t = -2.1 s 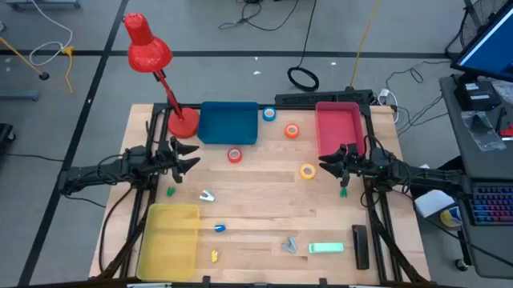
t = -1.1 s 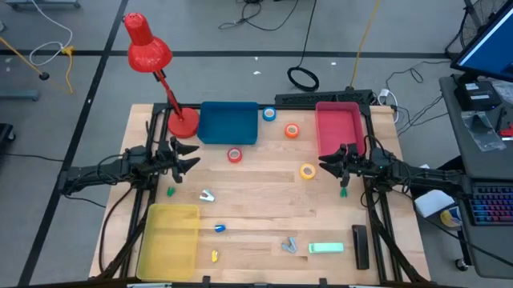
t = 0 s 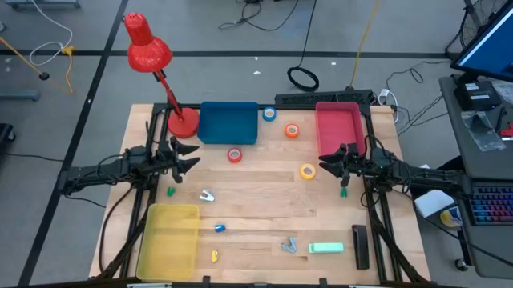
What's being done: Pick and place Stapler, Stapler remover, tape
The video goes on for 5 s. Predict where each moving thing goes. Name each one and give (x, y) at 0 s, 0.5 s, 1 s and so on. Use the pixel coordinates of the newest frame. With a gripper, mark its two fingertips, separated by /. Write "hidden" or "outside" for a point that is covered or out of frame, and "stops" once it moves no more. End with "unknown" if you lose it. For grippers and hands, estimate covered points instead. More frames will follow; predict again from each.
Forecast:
robot's left gripper: (200, 148)/(201, 159) (200, 148)/(201, 159) (200, 148)/(201, 159) (200, 148)/(201, 159) (200, 148)/(201, 159) (200, 148)/(201, 159) (199, 146)/(200, 157) (198, 144)/(198, 155) (195, 142)/(196, 153) stops
robot's right gripper: (317, 167)/(317, 161) (317, 164)/(318, 160) (318, 163)/(318, 158) (319, 161)/(319, 156) (319, 160)/(319, 155) (315, 150)/(316, 143) (291, 132)/(295, 125) (292, 122)/(296, 116) (291, 119)/(298, 111) (287, 115)/(294, 107) (289, 119)/(296, 111)

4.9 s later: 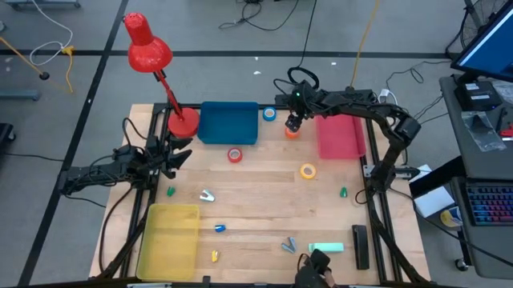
orange tape roll: (292, 130) (292, 130) (292, 130) (292, 130) (292, 130) (292, 131) (292, 131) (290, 130) (285, 124) (277, 120) (262, 127)
robot's left gripper: (193, 140)/(193, 151) (192, 137)/(193, 148) (192, 137)/(193, 148) (192, 137)/(193, 148) (192, 137)/(193, 148) (192, 137)/(193, 148) (192, 137)/(193, 148) (192, 137)/(193, 148) (192, 138)/(191, 147) (184, 131)/(180, 140) (185, 132)/(181, 140)
robot's right gripper: (289, 118)/(296, 110) (289, 119)/(295, 111) (288, 120)/(295, 112) (287, 125)/(294, 117) (287, 126)/(294, 119) (293, 126)/(300, 119) (292, 125)/(299, 118) (294, 131)/(301, 124) (296, 127)/(297, 126) (275, 111)/(275, 110) (260, 121)/(260, 121)

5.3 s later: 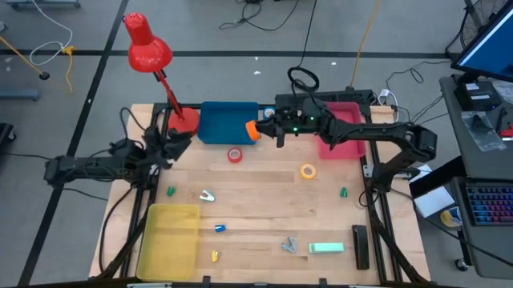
orange tape roll: (252, 130) (251, 130) (250, 129) (249, 132) (241, 138) (215, 185) (184, 223) (166, 228) (162, 225) (161, 222) (160, 221)
robot's left gripper: (196, 133)/(194, 141) (233, 133)/(235, 142) (252, 130)/(254, 139) (255, 136)/(256, 137) (245, 143)/(245, 144) (217, 186)/(218, 186) (188, 228)/(190, 228) (169, 232)/(171, 232) (164, 221)/(166, 221) stops
robot's right gripper: (252, 126)/(252, 125) (250, 125)/(250, 124) (250, 124)/(250, 124) (250, 126)/(250, 124) (254, 139)/(254, 133) (258, 133)/(258, 127) stops

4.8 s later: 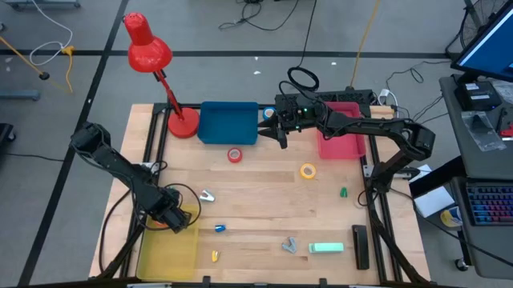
robot's left gripper: (164, 220)/(168, 221) (166, 219)/(170, 220) (166, 219)/(170, 220) (161, 222)/(173, 226) (189, 206)/(199, 208) (201, 166)/(210, 169) (217, 156)/(225, 163) (223, 149)/(231, 157) (232, 148)/(236, 156) stops
robot's right gripper: (257, 132)/(258, 126) (257, 132)/(258, 126) (257, 132)/(258, 126) (257, 132)/(258, 126) (260, 127)/(260, 120) (272, 123)/(275, 117) (271, 110)/(275, 105) (271, 108)/(276, 104) (273, 110)/(279, 107) (271, 110)/(277, 108) (274, 116)/(277, 115)

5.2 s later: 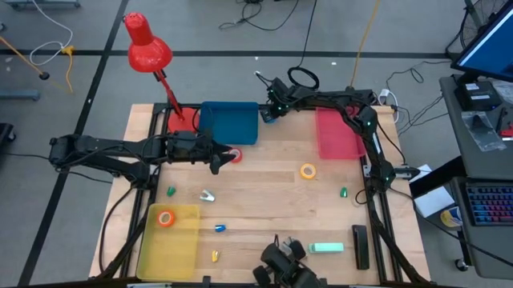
blue tape roll: (269, 116) (263, 106) (253, 114) (243, 126) (236, 131) (232, 143) (220, 170) (192, 210) (184, 217) (179, 221) (182, 217)
robot's left gripper: (233, 148)/(237, 156) (236, 145)/(239, 153) (238, 137)/(238, 145) (237, 133)/(238, 140) (239, 133)/(240, 140) (241, 143)/(241, 144) (230, 171)/(230, 172) (200, 214)/(201, 214) (187, 229)/(189, 229) (183, 224)/(185, 225) (186, 221)/(188, 222)
robot's right gripper: (276, 116)/(277, 115) (269, 95)/(270, 94) (249, 116)/(250, 115) (242, 124)/(242, 123) (234, 130)/(234, 128) (233, 131)/(234, 129) (244, 142)/(245, 136) (249, 143)/(250, 137) stops

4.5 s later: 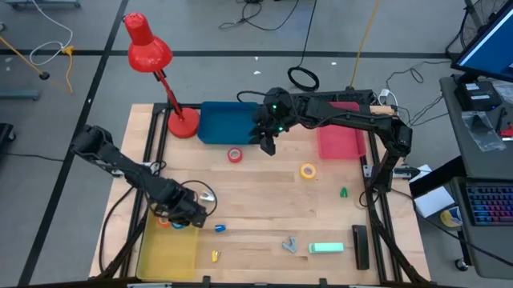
robot's left gripper: (183, 224)/(185, 225) (186, 221)/(188, 222) (182, 220)/(192, 223) (202, 197)/(210, 199) (203, 183)/(210, 185) (207, 165)/(211, 168) (206, 160)/(209, 164) (217, 159)/(223, 163) (220, 158)/(225, 162) stops
robot's right gripper: (249, 142)/(250, 135) (249, 140)/(250, 134) (248, 139)/(248, 132) (247, 149)/(245, 141) (244, 154)/(242, 147) (239, 162)/(237, 157) (240, 158)/(238, 153) (281, 157)/(282, 152) (317, 162)/(319, 158) (312, 168)/(315, 162) (308, 173)/(312, 165)

